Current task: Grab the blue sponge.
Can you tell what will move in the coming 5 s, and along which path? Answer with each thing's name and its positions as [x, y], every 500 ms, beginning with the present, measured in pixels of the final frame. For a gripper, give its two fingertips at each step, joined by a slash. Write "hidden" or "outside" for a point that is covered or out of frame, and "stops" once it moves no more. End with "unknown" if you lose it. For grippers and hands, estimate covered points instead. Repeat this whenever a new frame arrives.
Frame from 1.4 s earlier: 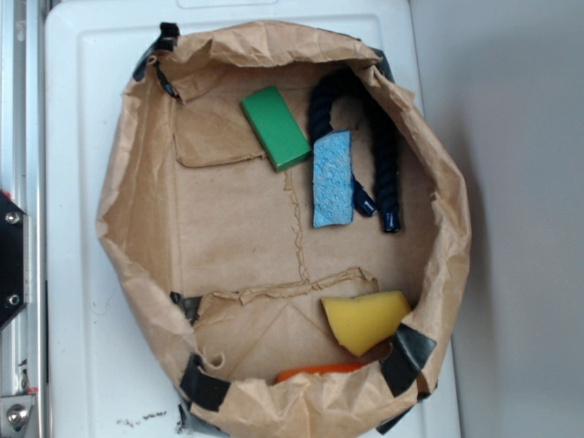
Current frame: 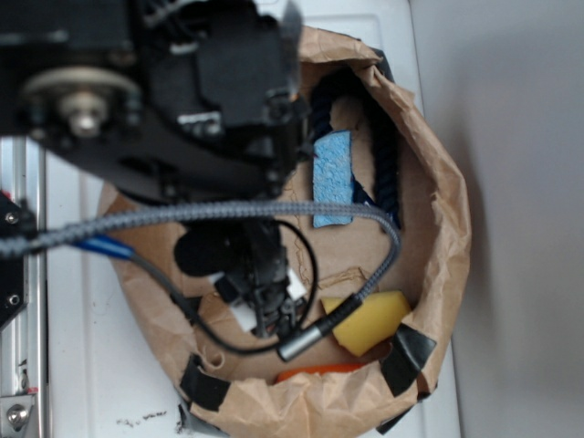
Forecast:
blue sponge: [332, 178] [332, 178] [332, 178] hidden hidden hidden hidden hidden [332, 178] [347, 178] [357, 181]
black robot gripper: [257, 274]/[230, 187] [270, 254]/[238, 180] [293, 237]/[259, 176] [333, 224]/[295, 172] [358, 215]/[313, 167] [355, 211]/[310, 166] [349, 206]/[306, 165] [347, 204]/[305, 166] [360, 214]/[318, 177] [377, 222]/[336, 194] [382, 225]/[343, 203]

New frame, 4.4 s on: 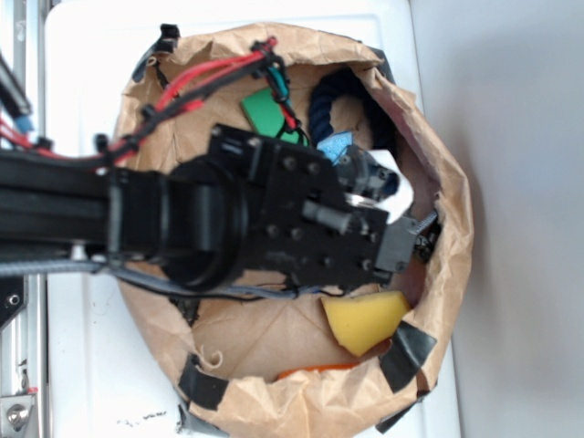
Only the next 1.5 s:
blue sponge: [345, 178] [355, 180] [351, 178] [329, 172]
black robot gripper: [376, 221]/[335, 193] [381, 225]/[342, 201] [374, 226]/[335, 203] [352, 225]/[315, 187]

